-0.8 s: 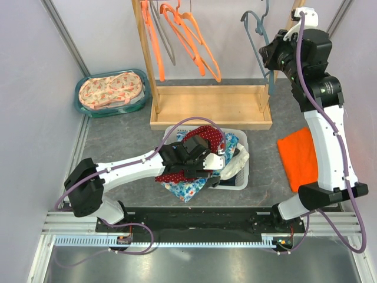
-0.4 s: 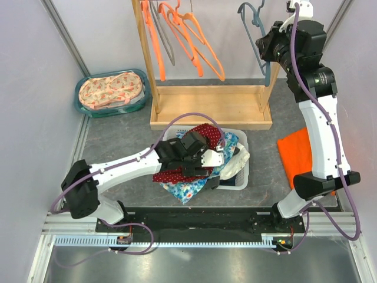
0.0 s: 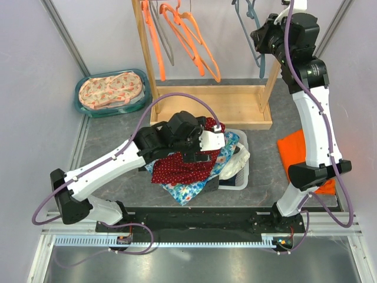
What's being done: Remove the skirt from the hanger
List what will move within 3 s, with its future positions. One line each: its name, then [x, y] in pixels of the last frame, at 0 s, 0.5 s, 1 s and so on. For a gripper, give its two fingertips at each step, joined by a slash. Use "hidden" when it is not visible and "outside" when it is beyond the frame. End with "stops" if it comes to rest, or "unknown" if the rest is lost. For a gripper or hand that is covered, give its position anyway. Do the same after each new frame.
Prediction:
blue-grey hanger: [251, 31] [237, 28] [235, 29] [235, 31] [235, 34] [238, 37] [235, 35]
left gripper: [210, 158]/[205, 120] [203, 135]/[186, 88] [184, 110]/[154, 68] [182, 110]/[152, 70] [180, 111]/[150, 72] [172, 118]/[142, 85] [163, 127]/[134, 99]
right gripper: [254, 42]/[252, 35] [240, 40]/[237, 33] [238, 42]/[235, 35] [237, 49]/[235, 40] [235, 60]/[235, 47] [244, 88]/[260, 91] [256, 130]/[272, 131]

